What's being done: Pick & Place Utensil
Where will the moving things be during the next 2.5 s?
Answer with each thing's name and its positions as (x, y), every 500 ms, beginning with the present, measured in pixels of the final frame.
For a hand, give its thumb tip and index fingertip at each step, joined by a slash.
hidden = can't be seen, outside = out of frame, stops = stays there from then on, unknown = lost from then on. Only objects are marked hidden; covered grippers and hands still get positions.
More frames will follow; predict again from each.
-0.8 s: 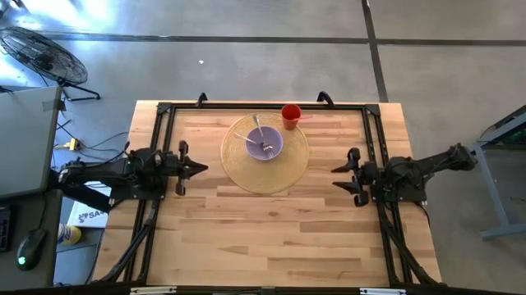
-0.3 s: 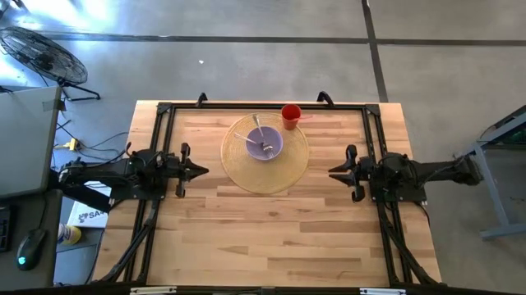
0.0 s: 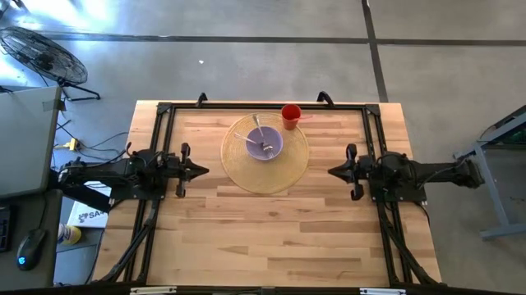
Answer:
human hand: outside outside (48, 257)/(14, 246) (47, 256)/(19, 244) (46, 253)/(26, 241) (45, 252)/(29, 240)

